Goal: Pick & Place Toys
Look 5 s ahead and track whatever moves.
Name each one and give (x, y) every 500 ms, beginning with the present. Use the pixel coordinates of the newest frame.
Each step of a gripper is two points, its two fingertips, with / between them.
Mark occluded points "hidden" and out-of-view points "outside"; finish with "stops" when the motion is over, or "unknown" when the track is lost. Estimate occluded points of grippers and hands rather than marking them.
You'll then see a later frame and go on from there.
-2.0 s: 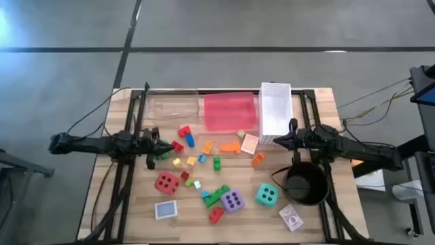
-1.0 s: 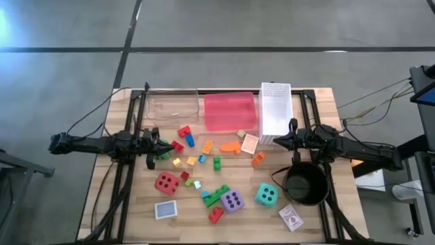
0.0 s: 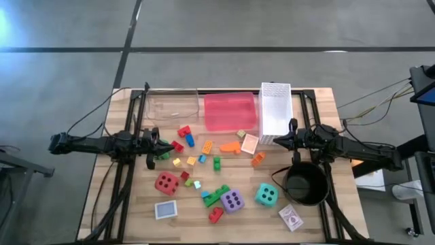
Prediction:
robot's left gripper: (174, 148)/(174, 148) (174, 148)/(174, 148) (174, 141)/(174, 141) (171, 132)/(171, 133) (177, 128)/(177, 128) stops
robot's right gripper: (273, 141)/(273, 141) (273, 141)/(273, 141) (273, 140)/(273, 139) (278, 140)/(278, 140) (270, 138)/(270, 138) (255, 141)/(255, 141) (249, 147)/(249, 147) (239, 143)/(239, 142) (240, 150)/(241, 146) stops

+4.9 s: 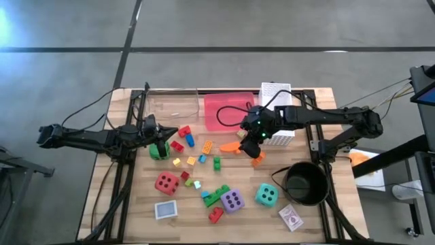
robot's right gripper: (240, 149)/(241, 144) (241, 148)/(243, 143) (242, 142)/(245, 137) (248, 156)/(249, 149) (254, 158)/(256, 152) (257, 162)/(265, 151) (259, 158)/(268, 147) (260, 158)/(267, 149) (263, 154)/(265, 153) (260, 156)/(260, 156) (268, 135)/(268, 135)

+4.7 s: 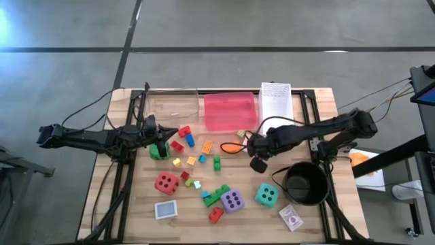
robot's right gripper: (260, 152)/(260, 151) (273, 123)/(273, 123) (280, 114)/(281, 113) (278, 120)/(278, 120) (275, 117)/(275, 117) (274, 120)/(274, 120) (273, 119)/(273, 118) (273, 121)/(273, 121) (273, 122)/(273, 121) (272, 125)/(274, 118) (274, 119)/(277, 111)

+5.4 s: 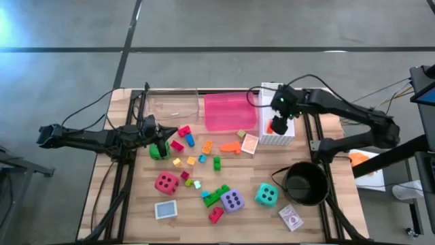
orange tapered toy block: (231, 147) (231, 147) (231, 147) (231, 147) (231, 147) (231, 147) hidden (237, 124) (259, 105) (271, 101) (273, 111)
robot's right gripper: (273, 121)/(277, 111) (251, 136)/(253, 125) (234, 141)/(233, 131) (232, 152)/(230, 142) (232, 153)/(230, 143) (234, 153)/(232, 147) (233, 151)/(232, 144) (237, 128)/(238, 121) (262, 111)/(264, 105) (273, 108)/(276, 102) (277, 119)/(279, 113)

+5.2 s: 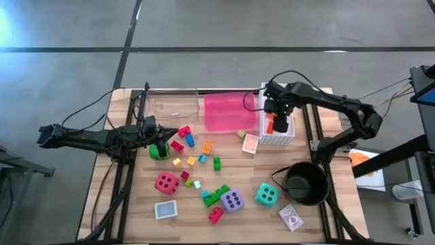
orange tapered toy block: (273, 116) (273, 117) (272, 117) (270, 113) (271, 116) (271, 120) (271, 122) (271, 124) (271, 126) stops
robot's right gripper: (276, 121)/(277, 115) (275, 122)/(275, 116) (272, 123)/(272, 117) (270, 117)/(272, 111) (274, 121)/(275, 115) (274, 124)/(275, 119) (276, 130)/(276, 125) (274, 133)/(275, 128) stops

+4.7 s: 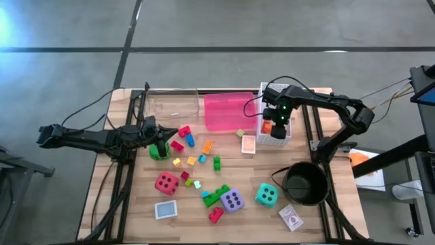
robot's left gripper: (178, 130)/(178, 130) (178, 130)/(178, 130) (178, 130)/(178, 130) (178, 130)/(178, 130) (178, 130)/(178, 130) (178, 130)/(178, 130) (178, 130)/(178, 130) (178, 128)/(181, 136) (169, 130)/(175, 140) (157, 141)/(167, 149) (152, 139)/(163, 145)
robot's right gripper: (275, 135)/(276, 130) (274, 136)/(276, 130) (273, 137)/(276, 128) (271, 135)/(275, 126) (270, 131)/(275, 121) (268, 142)/(271, 129) (268, 156)/(271, 142) (258, 162)/(260, 148) (238, 167)/(239, 153) (235, 169)/(236, 156) (235, 170)/(237, 157)

